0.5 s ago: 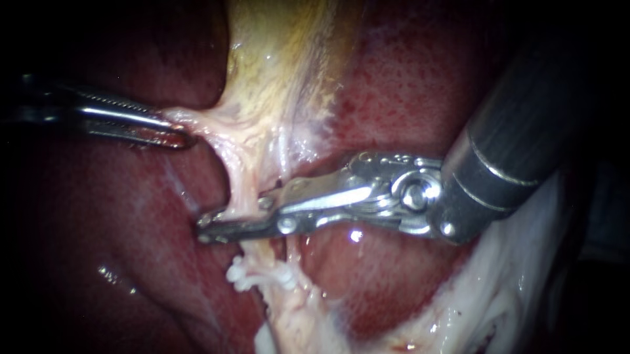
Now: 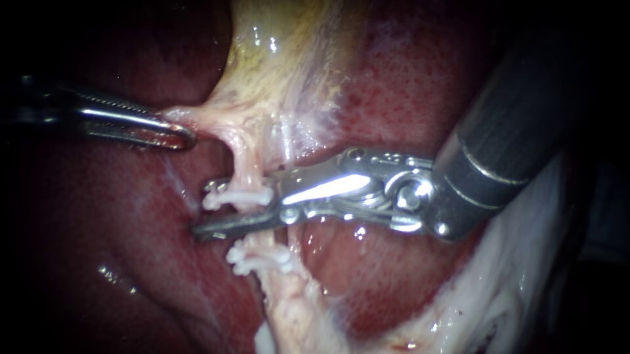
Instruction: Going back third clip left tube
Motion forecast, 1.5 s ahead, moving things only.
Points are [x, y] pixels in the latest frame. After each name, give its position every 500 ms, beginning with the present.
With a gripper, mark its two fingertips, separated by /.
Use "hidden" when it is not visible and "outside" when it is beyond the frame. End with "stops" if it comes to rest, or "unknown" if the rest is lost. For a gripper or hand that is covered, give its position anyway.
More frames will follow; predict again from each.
white surgical clip: [237, 198] [250, 192] stops
right gripper: [205, 186]/[193, 233] [236, 162]/[222, 208] [270, 167]/[266, 221] [372, 152]/[371, 218]

